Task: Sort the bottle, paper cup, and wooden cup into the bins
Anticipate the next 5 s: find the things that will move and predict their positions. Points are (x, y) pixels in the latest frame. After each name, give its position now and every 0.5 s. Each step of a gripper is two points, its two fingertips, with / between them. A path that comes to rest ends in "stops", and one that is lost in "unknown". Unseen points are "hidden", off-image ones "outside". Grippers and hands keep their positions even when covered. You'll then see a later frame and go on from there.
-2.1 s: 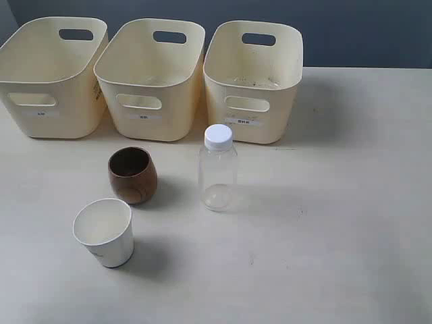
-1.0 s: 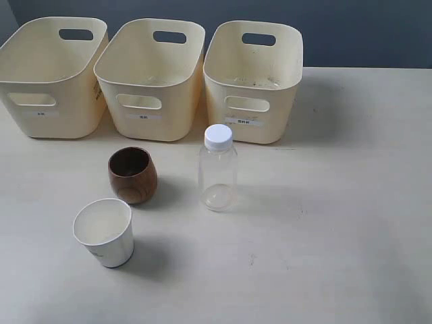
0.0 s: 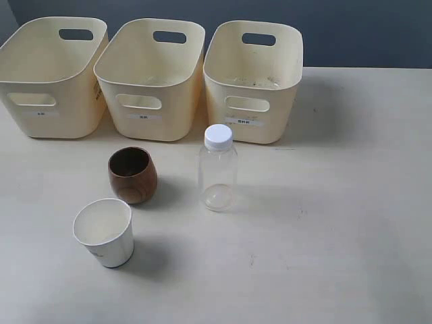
clear plastic bottle with white cap: (218, 169) (218, 169) (218, 169) (218, 169) (218, 169) (217, 170) (220, 136) (229, 49) (248, 17) (254, 56) (258, 77)
robot's right gripper: outside (357, 42)/(357, 42) (245, 114)/(279, 91) (200, 145)/(240, 112) (191, 147)/(229, 113) (189, 147)/(221, 120) (193, 138)/(213, 120) (213, 6)/outside outside (245, 28)/(268, 22) (243, 50)/(265, 44)

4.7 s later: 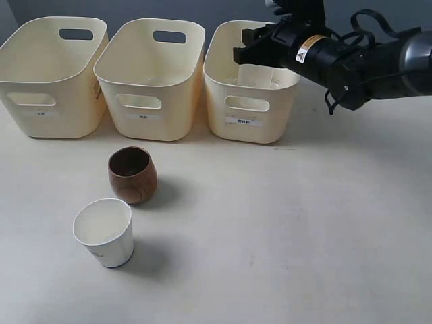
clear plastic bottle with white cap: (257, 70) (258, 81) (259, 89) (260, 89) (261, 90) hidden (261, 90) stops
robot's right gripper: (244, 37)/(267, 31) (244, 52)/(266, 46) (242, 58)/(269, 50) (242, 21)/(275, 11) (184, 12)/outside (98, 119)/(124, 72) (77, 250)/(96, 196) (81, 285)/(93, 232) (82, 268)/(95, 220) (93, 256)/(98, 236) (96, 248)/(96, 246)

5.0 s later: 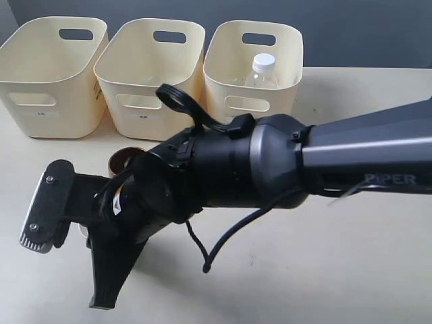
white paper cup: (107, 232) (119, 54) (142, 46) (157, 66) hidden (149, 98) hidden hidden hidden hidden (149, 98)
brown wooden cup: (133, 176) (133, 176) (133, 176) (133, 176) (133, 176) (133, 176) (133, 176) (133, 176) (133, 176) (124, 159) (78, 77)
robot's right gripper: (95, 247)/(96, 245) (78, 57)/(79, 55) (140, 37)/(141, 36) (148, 75)/(149, 74) (142, 82)/(153, 69) (124, 18)/(138, 3) (89, 144)/(104, 114) (111, 191)/(121, 162) (106, 181)/(116, 152) (121, 193)/(129, 168) (95, 132)/(97, 128)

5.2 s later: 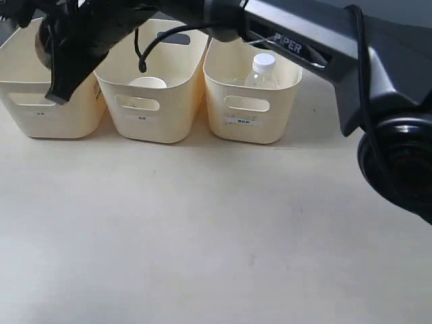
brown wooden cup: (59, 45) (63, 32) (60, 50) (62, 70) (52, 79) stops
robot's right gripper: (54, 64)/(55, 60) (61, 49)/(63, 45) (60, 61)/(61, 57) (59, 64)/(66, 49) outside outside outside outside (145, 114)/(145, 114) (431, 106)/(431, 106) outside

